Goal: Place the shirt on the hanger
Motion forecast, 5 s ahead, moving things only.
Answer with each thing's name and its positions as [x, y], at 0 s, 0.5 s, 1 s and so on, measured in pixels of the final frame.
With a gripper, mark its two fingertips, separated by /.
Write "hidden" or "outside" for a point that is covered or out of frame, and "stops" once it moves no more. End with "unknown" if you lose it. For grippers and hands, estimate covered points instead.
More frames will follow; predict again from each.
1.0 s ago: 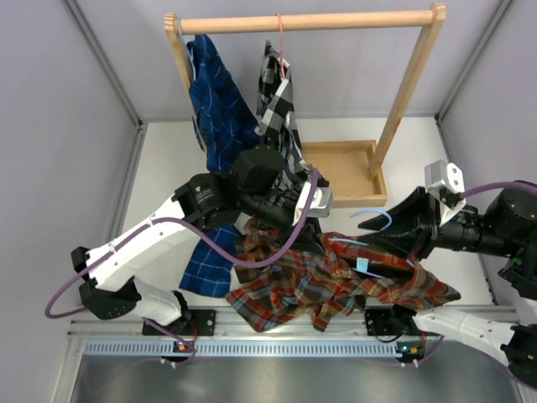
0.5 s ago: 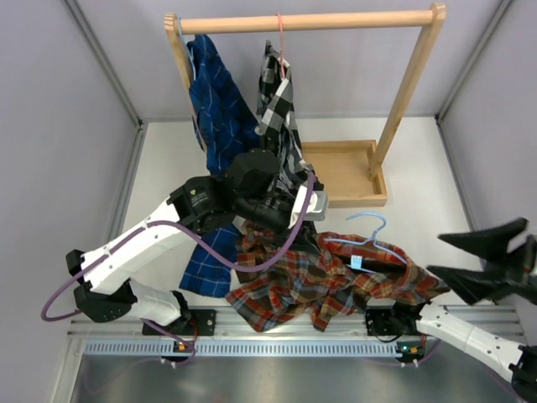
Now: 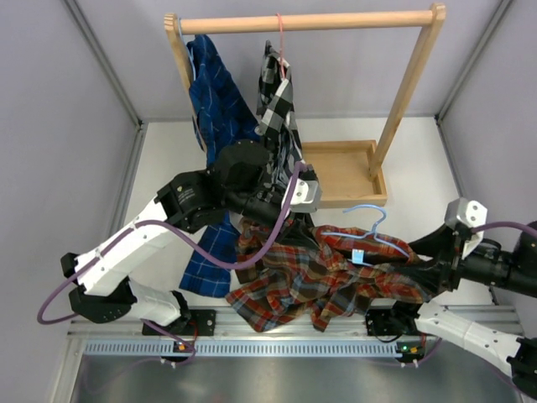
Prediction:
red plaid shirt: [324, 274] [325, 272] [324, 271] [330, 269] [366, 255] [424, 221] [426, 192] [377, 171] [357, 161] stops
light blue wire hanger: [367, 241] [365, 237] [367, 238] [379, 236] [441, 211] [520, 174] [489, 129] [379, 72] [370, 58] [380, 59] [389, 71]
robot's left gripper: [321, 246]/[321, 247] [320, 242]/[320, 244] [323, 245]/[322, 247] [326, 244]/[325, 246] [323, 179]/[332, 217] [204, 149]/[233, 179] [208, 195]/[239, 216] [198, 199]/[230, 213] [157, 195]/[191, 192] [123, 206]/[157, 190] [123, 206]/[156, 190]
robot's right gripper: [394, 266]/[399, 248] [393, 278]/[399, 249] [410, 272]/[420, 246] [396, 273]/[396, 271] [450, 246]/[451, 245] outside outside [391, 124]/[392, 124] [371, 96]/[372, 96] [367, 101]/[368, 101] [382, 109]/[383, 109]

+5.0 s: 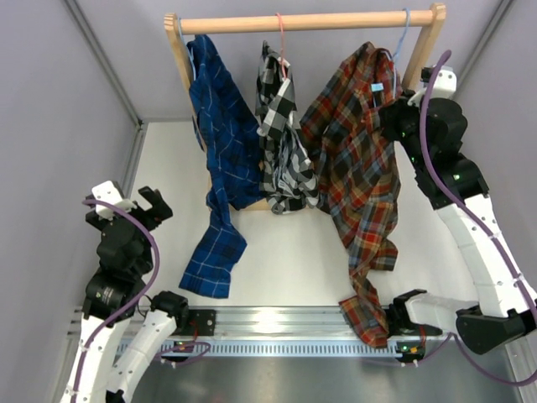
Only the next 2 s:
robot's left gripper: [123, 206]/[156, 190] [126, 206]/[159, 191] [134, 216]/[167, 205] [145, 217]/[178, 210] [146, 217]/[179, 210]
robot's right gripper: [381, 109]/[382, 109] [379, 123]/[417, 122] [427, 200]/[470, 203] [414, 212]/[455, 214] [414, 212]/[455, 215]

